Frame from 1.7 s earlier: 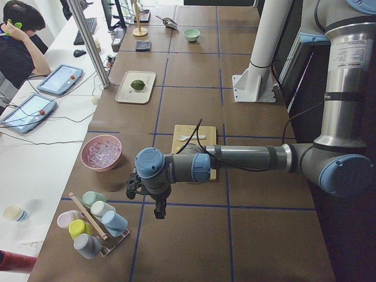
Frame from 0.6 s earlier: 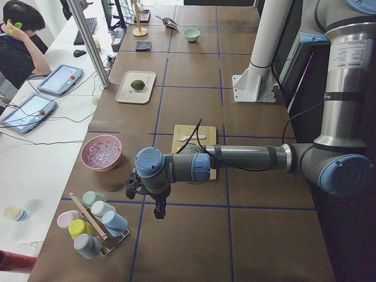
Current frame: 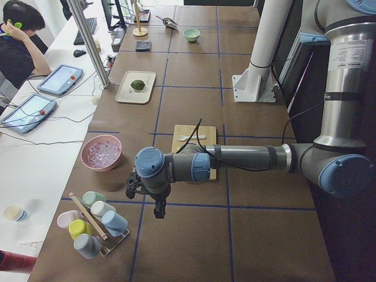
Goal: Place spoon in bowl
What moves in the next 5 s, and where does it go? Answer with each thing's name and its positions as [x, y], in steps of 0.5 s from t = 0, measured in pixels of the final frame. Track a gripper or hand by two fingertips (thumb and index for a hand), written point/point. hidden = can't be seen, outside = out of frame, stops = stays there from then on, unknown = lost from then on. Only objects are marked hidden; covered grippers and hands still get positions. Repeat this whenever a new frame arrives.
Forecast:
green bowl: [192, 35] [192, 35] [192, 35] [192, 35] [192, 35] [192, 35] [192, 35] [189, 35] [185, 35] [181, 35] [183, 48]
green handheld tool: [12, 28] [12, 28] [12, 28] [12, 28] [11, 28] [11, 28] [11, 28] [12, 28] [12, 28] [13, 27] [22, 27]
hand on the left: [3, 26]/[9, 22] [3, 26]/[9, 22] [3, 26]/[8, 22] [3, 26]/[8, 22] [3, 26]/[8, 22] [3, 26]/[8, 22] [3, 26]/[8, 22] [4, 26]/[8, 21] [5, 26]/[9, 21] [7, 25]/[10, 21] [16, 23]/[19, 20]
robot's right gripper: [188, 2]/outside [187, 1]/outside [183, 2]/outside [184, 13]/[184, 10] [186, 26]/[187, 23] [191, 31]/[192, 27] [193, 33]/[194, 29] [194, 34]/[194, 32] [192, 30]/[192, 30] [184, 32]/[184, 32] [182, 49]/[183, 48]

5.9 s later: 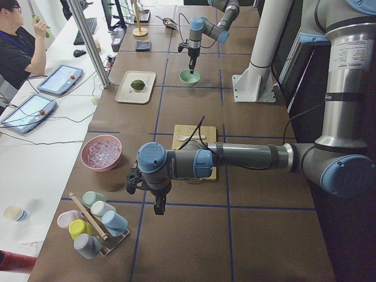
green handheld tool: [41, 27] [49, 35] [56, 43] [62, 49] stops
hand on the left: [35, 19]/[40, 18] [45, 28]/[50, 28] [54, 37]/[60, 38] [61, 45]/[67, 46] [58, 45]/[62, 48] [55, 46]/[59, 49] stops
hand on the right: outside outside outside [36, 55]/[41, 57] [44, 49]/[49, 51] [50, 45]/[55, 48] stops
robot's left gripper: [163, 210]/[166, 188] [163, 210]/[166, 188] [162, 210]/[166, 188] [158, 188]/[162, 168] [171, 146]/[173, 130] [182, 140]/[182, 126] [190, 138]/[189, 126] [191, 141]/[190, 129] [192, 143]/[191, 132] stops
robot's right gripper: [193, 74]/[193, 74] [193, 77]/[193, 77] [193, 79]/[194, 75] [188, 70]/[191, 65] [178, 55]/[180, 49] [174, 43]/[174, 36] [175, 29]/[174, 23] [176, 25]/[175, 20] stops

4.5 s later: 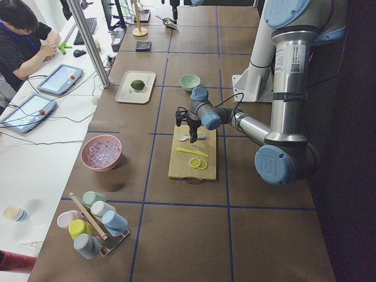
white spoon: [191, 137] [192, 137] [192, 136] [192, 130] [191, 104] [191, 90] [192, 86] [194, 82] [194, 80] [194, 80] hidden
robot's left gripper: [192, 143]/[191, 134] [192, 143]/[191, 135] [192, 142]/[192, 136] [194, 136]/[194, 134] [192, 110]/[192, 108] [196, 83]/[196, 81] [197, 76]/[196, 74] [195, 76]/[195, 74] [194, 78]/[192, 69] [182, 90]/[182, 79] [165, 113]/[169, 101]
robot's right gripper: [176, 25]/[175, 19] [176, 25]/[175, 19] [176, 25]/[175, 19] [176, 25]/[175, 19] [178, 23]/[177, 18] [183, 22]/[182, 17] [183, 22]/[182, 17] [183, 21]/[182, 16] [183, 21]/[182, 16] [186, 12]/[184, 8] [186, 4]/[185, 0]

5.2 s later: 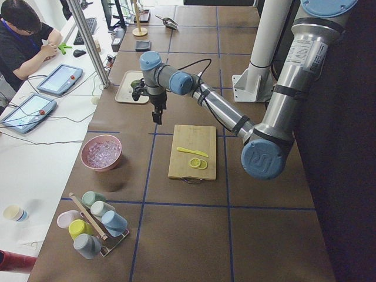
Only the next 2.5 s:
robot's left gripper: [160, 125]/[165, 111] [150, 173]/[157, 155] [152, 205]/[159, 184] [161, 209]/[167, 188] stops

